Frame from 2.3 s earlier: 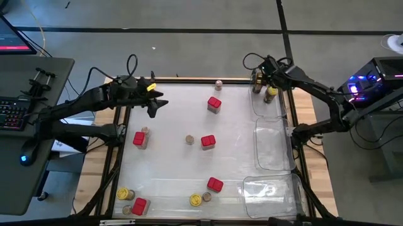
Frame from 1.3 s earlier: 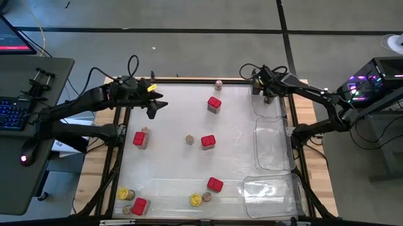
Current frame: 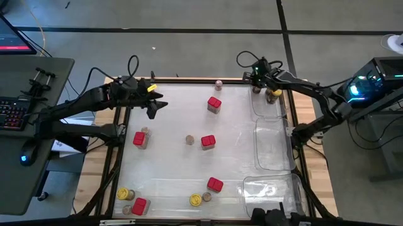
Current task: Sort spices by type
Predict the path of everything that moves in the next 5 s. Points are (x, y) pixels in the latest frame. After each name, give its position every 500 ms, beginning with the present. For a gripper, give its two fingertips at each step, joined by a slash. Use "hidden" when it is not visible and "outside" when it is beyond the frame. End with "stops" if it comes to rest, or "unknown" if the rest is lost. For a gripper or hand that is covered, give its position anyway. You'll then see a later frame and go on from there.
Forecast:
robot's left gripper: (163, 96)/(167, 103) (163, 96)/(167, 103) (163, 96)/(167, 103) (153, 78)/(161, 83) (138, 77)/(147, 78) (138, 74)/(147, 75) (138, 76)/(149, 77) (135, 78)/(146, 78) (134, 79)/(145, 81) (134, 84)/(145, 86) (138, 84)/(147, 85)
robot's right gripper: (254, 81)/(254, 81) (257, 81)/(257, 81) (259, 78)/(259, 78) (247, 61)/(247, 61) (232, 74)/(232, 74) (232, 75)/(232, 75) (232, 75)/(232, 75) (232, 77)/(232, 77) stops

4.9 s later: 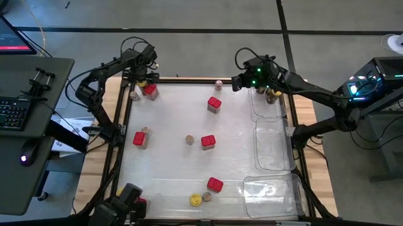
yellow-lidded spice jar: (143, 87) (143, 85) (158, 72) (179, 86) (195, 107) (201, 115) (205, 122) stops
robot's left gripper: (138, 83)/(148, 85) (138, 81)/(145, 82) (146, 67)/(153, 67) (191, 82)/(196, 85) (194, 106)/(197, 113) (196, 108)/(197, 116) (206, 112)/(205, 120) (207, 116)/(206, 124) (206, 115)/(205, 127) (193, 99)/(193, 113) (158, 81)/(165, 93)
robot's right gripper: (232, 79)/(232, 79) (229, 82)/(229, 82) (223, 79)/(223, 79) (226, 79)/(226, 79) (233, 80)/(233, 80) (230, 81)/(230, 81) (231, 80)/(231, 80) (231, 80)/(231, 80) (232, 79)/(232, 79) (239, 68)/(239, 68) (207, 99)/(212, 93)

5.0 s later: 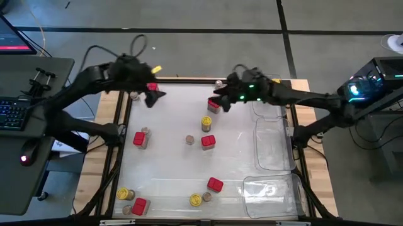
yellow-lidded spice jar: (206, 124) (206, 124) (206, 123) (208, 121) (210, 119) (239, 102) (262, 88) (263, 90) (263, 91) stops
robot's left gripper: (158, 81)/(165, 93) (147, 82)/(155, 92) (150, 87)/(158, 97) (152, 85)/(160, 96) (151, 84)/(160, 95) (149, 81)/(159, 92) stops
robot's right gripper: (207, 99)/(212, 93) (202, 121)/(205, 107) (205, 128)/(206, 115) (204, 128)/(205, 118) (209, 120)/(210, 112) (247, 101)/(253, 94) (260, 86)/(269, 85) (259, 88)/(268, 87) (260, 86)/(269, 86) (259, 88)/(268, 87) (259, 87)/(271, 87)

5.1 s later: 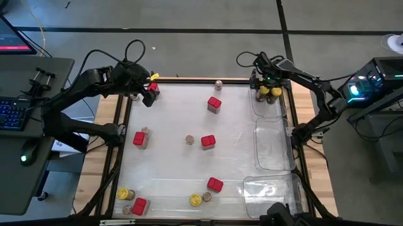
yellow-lidded spice jar: (196, 200) (196, 200) (196, 200) (196, 200) (196, 200) (196, 200) (196, 200) hidden hidden hidden (222, 150)
robot's left gripper: (149, 82)/(159, 92) (148, 91)/(156, 102) (162, 106)/(165, 120) (162, 114)/(165, 127) (163, 104)/(166, 118) (165, 103)/(168, 116) (168, 105)/(172, 118) (168, 105)/(171, 118) (163, 102)/(166, 115) (160, 100)/(164, 112) (156, 95)/(161, 107)
robot's right gripper: (258, 88)/(271, 87) (259, 76)/(272, 76) (227, 81)/(235, 78) (203, 143)/(204, 142) (203, 185)/(203, 185) (200, 200)/(200, 200) (195, 202)/(195, 201) (196, 200)/(196, 200) (193, 168)/(193, 168) (218, 160)/(218, 160) (226, 148)/(226, 148)

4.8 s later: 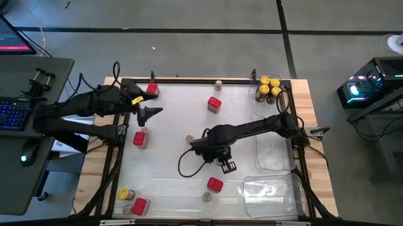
yellow-lidded spice jar: (220, 159) (227, 131) (224, 128) (224, 128) (225, 129) (225, 129) (225, 128) (234, 119) (246, 107) (244, 95) (232, 91)
robot's left gripper: (158, 96)/(163, 108) (151, 93)/(156, 106) (148, 92)/(153, 104) (145, 86)/(153, 92) (163, 87)/(170, 92) (172, 96)/(178, 102) (172, 93)/(179, 98) (173, 93)/(179, 98) (173, 93)/(179, 98) (175, 78)/(182, 84) (197, 79)/(200, 88)
robot's right gripper: (225, 157)/(225, 157) (226, 124)/(226, 124) (231, 108)/(231, 108) (237, 118)/(237, 118) (226, 119)/(227, 119) (223, 129)/(231, 128) (221, 130)/(231, 130) (220, 127)/(229, 127) (225, 118)/(232, 117) (248, 91)/(257, 92) (220, 92)/(228, 86)

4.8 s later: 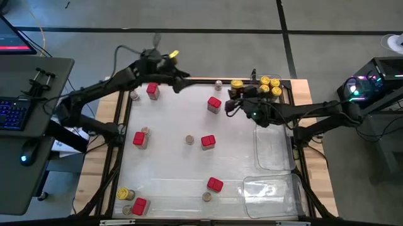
yellow-lidded spice jar: (237, 89) (226, 94) (214, 99) (206, 103) (207, 104) (205, 101) (194, 95) (185, 101) (181, 111) (178, 117) (178, 117)
robot's left gripper: (190, 76)/(195, 83) (205, 85)/(202, 99) (207, 91)/(204, 107) (205, 94)/(202, 110) (209, 96)/(205, 111) (208, 98)/(207, 107) (196, 82)/(196, 91) (182, 110)/(182, 116) (187, 103)/(189, 112) (175, 85)/(178, 94) (157, 74)/(162, 83)
robot's right gripper: (228, 90)/(237, 86) (211, 102)/(216, 94) (201, 110)/(204, 100) (202, 111)/(205, 100) (203, 110)/(206, 99) (204, 108)/(208, 95) (216, 97)/(222, 83) (217, 92)/(225, 80) (217, 93)/(225, 80) (196, 105)/(202, 93) (173, 112)/(178, 101)

